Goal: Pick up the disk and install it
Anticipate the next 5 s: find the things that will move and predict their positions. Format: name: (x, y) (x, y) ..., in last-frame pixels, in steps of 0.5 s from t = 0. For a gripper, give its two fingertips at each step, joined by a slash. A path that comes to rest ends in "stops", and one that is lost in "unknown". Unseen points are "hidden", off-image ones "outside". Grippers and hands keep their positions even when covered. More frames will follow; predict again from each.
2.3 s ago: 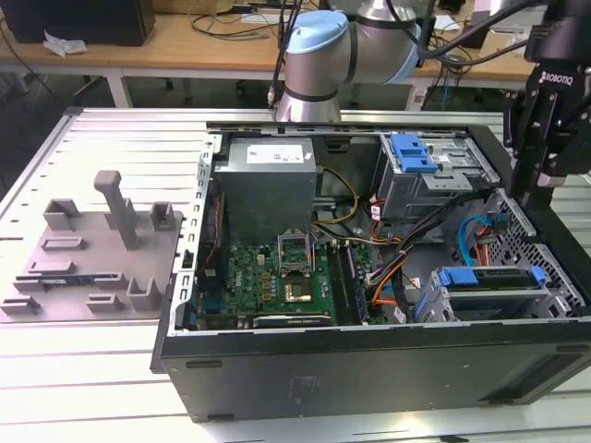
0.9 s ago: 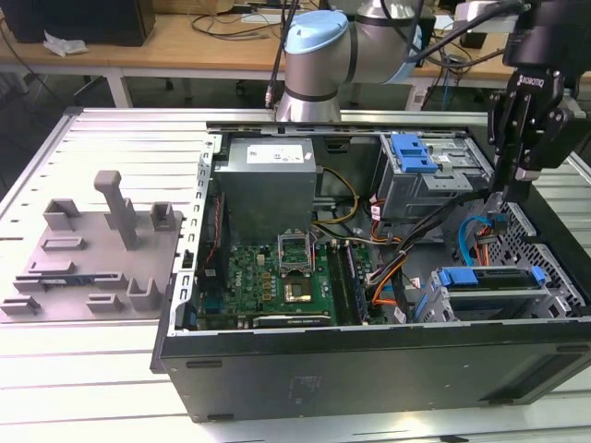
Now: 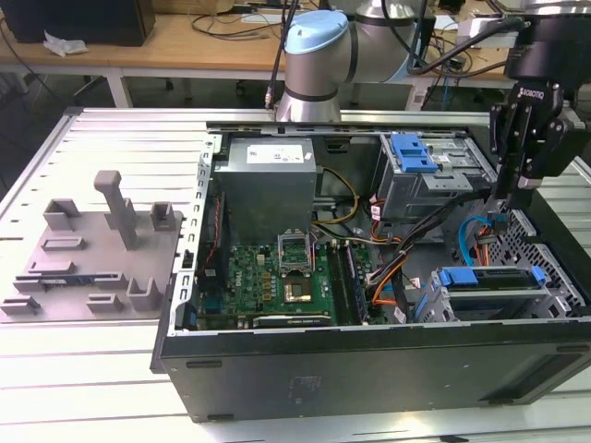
gripper: (506, 198)/(518, 207) (507, 197)/(520, 205) (506, 197)/(519, 205) (507, 198)/(519, 206) (501, 203)/(512, 210) (499, 204)/(509, 211) (495, 207)/(505, 214) (494, 209)/(504, 216) stops

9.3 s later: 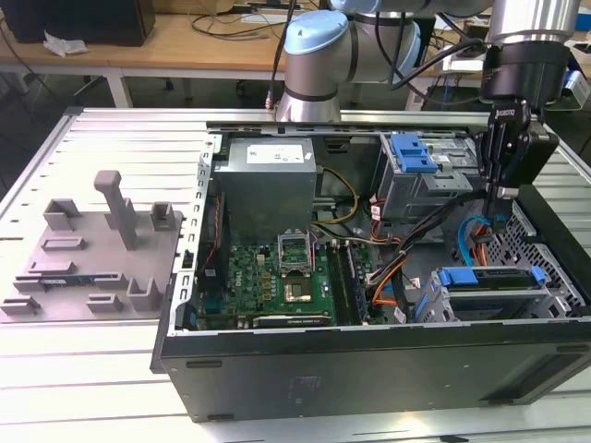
red, orange and black power cable: (482, 244) (484, 244) (485, 245) (487, 245) (489, 247) (491, 249) (492, 250) (494, 252) stops
gripper: (497, 217)/(500, 219) (497, 217)/(500, 219) (499, 220)/(502, 221) (504, 223)/(507, 224) (513, 227)/(517, 228) (516, 229)/(519, 231) (524, 242)/(528, 244) (523, 246)/(526, 249) stops

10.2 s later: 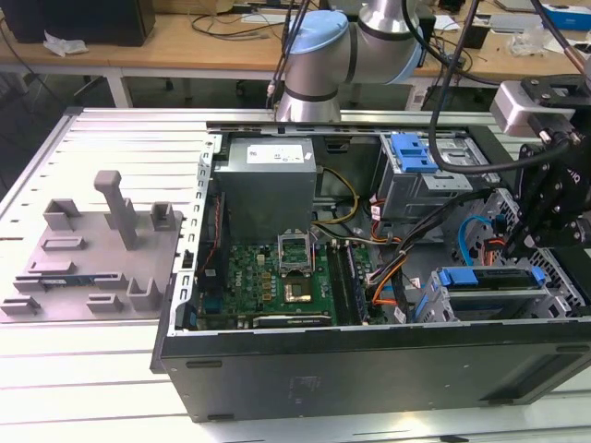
gripper: (518, 247)/(520, 252) (518, 247)/(520, 252) (519, 248)/(521, 253) (521, 252)/(523, 258) (522, 256)/(525, 261) (521, 257)/(524, 262) stops

